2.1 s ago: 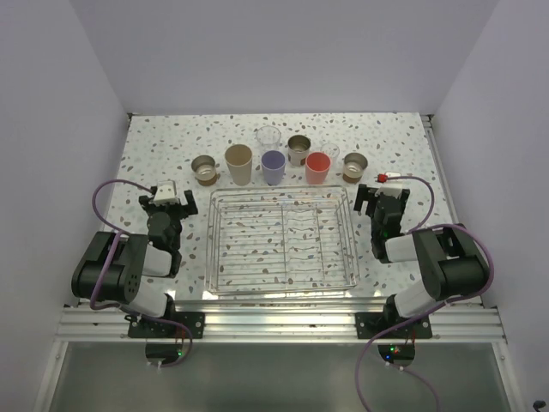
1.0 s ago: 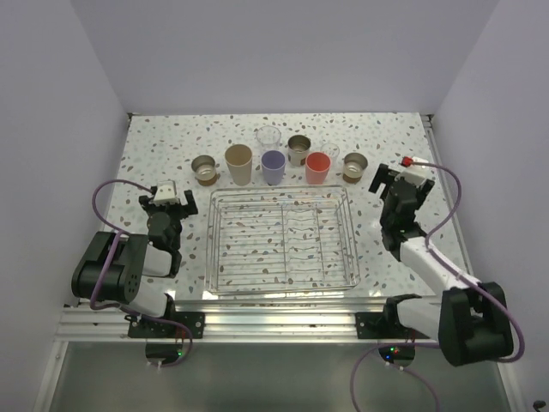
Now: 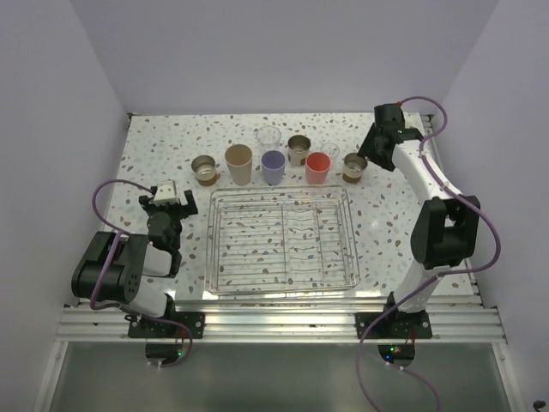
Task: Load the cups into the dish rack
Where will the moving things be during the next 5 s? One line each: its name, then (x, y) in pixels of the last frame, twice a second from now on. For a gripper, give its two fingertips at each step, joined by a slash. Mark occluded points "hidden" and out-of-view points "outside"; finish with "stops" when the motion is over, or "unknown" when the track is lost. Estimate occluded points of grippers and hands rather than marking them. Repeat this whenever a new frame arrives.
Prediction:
cream and brown steel cup: (354, 167) (354, 168) (352, 168) (359, 151) (352, 103) (297, 71) (267, 70) (265, 80) (259, 87) (258, 123) (256, 190)
robot's left gripper: (158, 192)/(188, 189) (158, 192)/(188, 189) (158, 192)/(188, 189) (151, 182)/(181, 176) (150, 133)/(183, 125) (227, 79)/(237, 83) (259, 82)/(258, 91) (256, 80)/(258, 88) (254, 78)/(256, 84) (236, 105)/(249, 109) (242, 192)/(260, 199)
robot's right gripper: (365, 158)/(382, 166) (360, 170)/(370, 176) (362, 171)/(363, 172) (370, 159)/(372, 160) (366, 113)/(368, 114) (304, 64)/(304, 65) (268, 80)/(267, 81) (263, 88)/(263, 89) (262, 92)/(262, 94) (286, 120)/(297, 133) (318, 139)/(335, 149)

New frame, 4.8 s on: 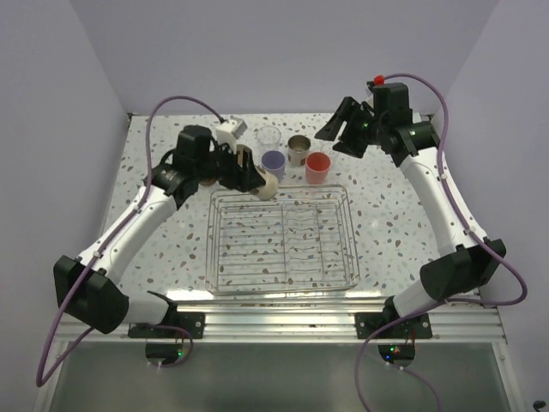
cream and brown steel cup: (262, 183) (242, 203) (232, 212) stops
coral red plastic cup: (317, 167) (317, 167) (317, 167) (317, 167) (317, 167) (317, 167) (317, 154) (308, 102) (293, 87) (271, 99) (270, 103)
robot's left gripper: (247, 174)/(264, 181) (224, 203)/(243, 209) (220, 203)/(240, 208) (217, 192)/(244, 199) (218, 174)/(246, 181) (215, 173)/(244, 180) (213, 161)/(244, 167) (226, 118)/(254, 121) (257, 108)/(265, 115) (258, 106)/(265, 113) (258, 103)/(262, 108)
robot's right gripper: (317, 136)/(333, 146) (318, 141)/(336, 151) (317, 144)/(335, 153) (317, 148)/(336, 156) (321, 158)/(339, 164) (323, 169)/(333, 172) (327, 158)/(329, 159) (315, 110)/(316, 111) (296, 99)/(296, 100) (274, 110)/(274, 112) (274, 116)/(274, 117)

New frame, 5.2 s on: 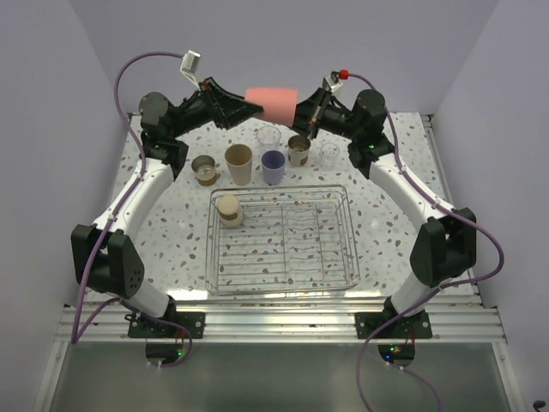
coral red plastic cup: (271, 105) (273, 111) (267, 136) (271, 182) (260, 207) (259, 212) stops
robot's left gripper: (258, 103)/(261, 106) (258, 107)/(262, 109) (239, 124)/(252, 127) (252, 173)/(270, 182) (243, 197)/(261, 207) (246, 199)/(264, 209) (249, 195)/(267, 205) (251, 185)/(271, 195) (196, 153)/(221, 154) (185, 174)/(205, 170) (195, 174)/(195, 174)
robot's right gripper: (274, 117)/(274, 118) (274, 124)/(278, 134) (323, 139)/(333, 150) (333, 159)/(346, 168) (338, 168)/(351, 176) (340, 171)/(354, 178) (340, 175)/(356, 184) (341, 177)/(358, 185) (342, 179)/(358, 188) (344, 182)/(361, 190) (345, 184)/(362, 192)

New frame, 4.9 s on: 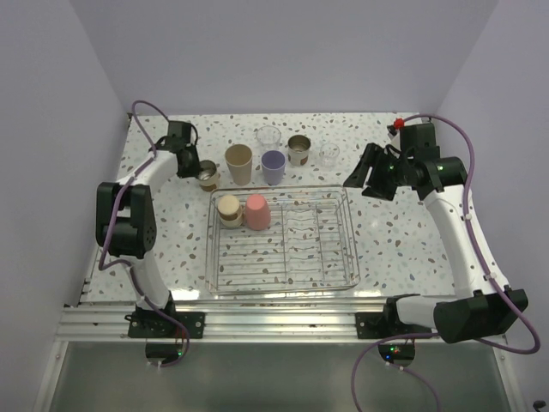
cream and brown steel cup: (208, 175) (210, 150) (225, 120) (234, 116) (233, 114) (232, 127) (255, 159) (252, 213) (242, 236) (234, 239) (233, 238)
robot's left gripper: (195, 174)/(196, 174) (193, 150)/(193, 149) (219, 122)/(219, 122) (223, 117)/(223, 116) (223, 116)/(223, 116) (227, 123)/(229, 116) (190, 162)/(211, 148) (160, 180)/(188, 164) (158, 184)/(187, 169) (157, 184)/(187, 171) (155, 186)/(186, 174)
robot's right gripper: (345, 184)/(362, 192) (319, 144)/(337, 159) (252, 113)/(257, 132) (247, 99)/(249, 119) (244, 101)/(245, 118) (242, 117)/(245, 130) (263, 152)/(275, 157) (253, 220)/(272, 210) (236, 232)/(254, 219) (224, 236)/(241, 222) (221, 236)/(238, 221)

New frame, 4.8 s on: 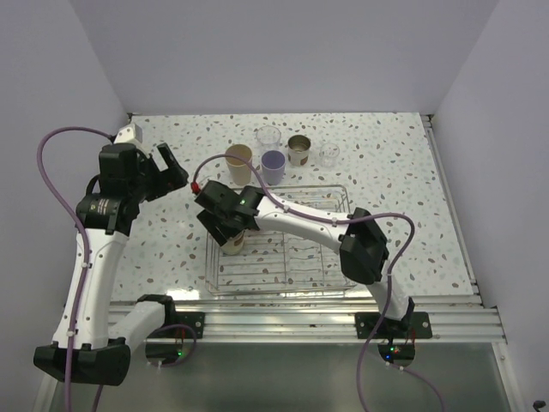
tall beige plastic cup: (239, 164) (239, 164) (239, 164) (239, 164) (238, 162) (231, 148) (224, 112) (239, 118) (237, 117) (238, 122) (259, 183)
robot's left gripper: (155, 186)/(186, 173) (155, 186)/(186, 174) (155, 185)/(186, 173) (182, 161)/(209, 151) (217, 158)/(237, 153) (225, 151)/(225, 150) (206, 106)/(206, 106) (214, 116)/(214, 116) (212, 116)/(212, 116) (211, 123)/(213, 122) (166, 148)/(180, 142)
robot's right gripper: (222, 236)/(239, 222) (223, 238)/(240, 222) (217, 239)/(240, 218) (283, 174)/(315, 164) (312, 190)/(346, 182) (309, 191)/(342, 183) (278, 122)/(295, 135) (256, 97)/(258, 116) (245, 104)/(245, 120) (245, 110)/(247, 124) (268, 154)/(283, 157)

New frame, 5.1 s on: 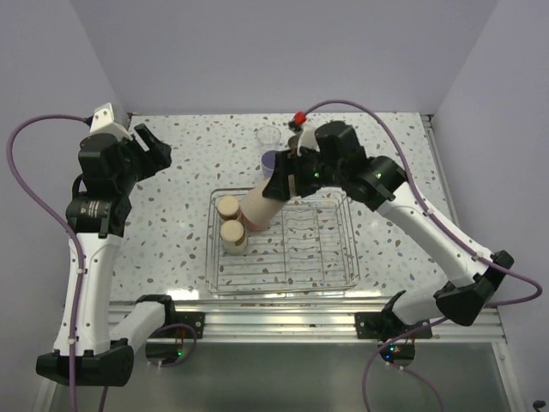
tall beige plastic cup: (265, 201) (269, 241) (253, 258) (240, 262) (233, 265) stops
robot's left gripper: (144, 156)/(169, 146) (134, 161)/(163, 149) (132, 165)/(162, 153) (132, 165)/(161, 153) (132, 165)/(162, 153) (133, 165)/(163, 153) (133, 165)/(163, 153) (133, 165)/(163, 154) (142, 150)/(171, 140) (241, 132)/(264, 128) (259, 153)/(277, 152)
robot's right gripper: (266, 192)/(285, 185) (262, 244)/(280, 225) (245, 263)/(259, 242) (226, 264)/(238, 242) (222, 270)/(233, 248) (219, 270)/(230, 249) (219, 272)/(230, 250) (217, 274)/(232, 247) (219, 222)/(243, 194) (299, 187)/(331, 176) (311, 199)/(344, 189)

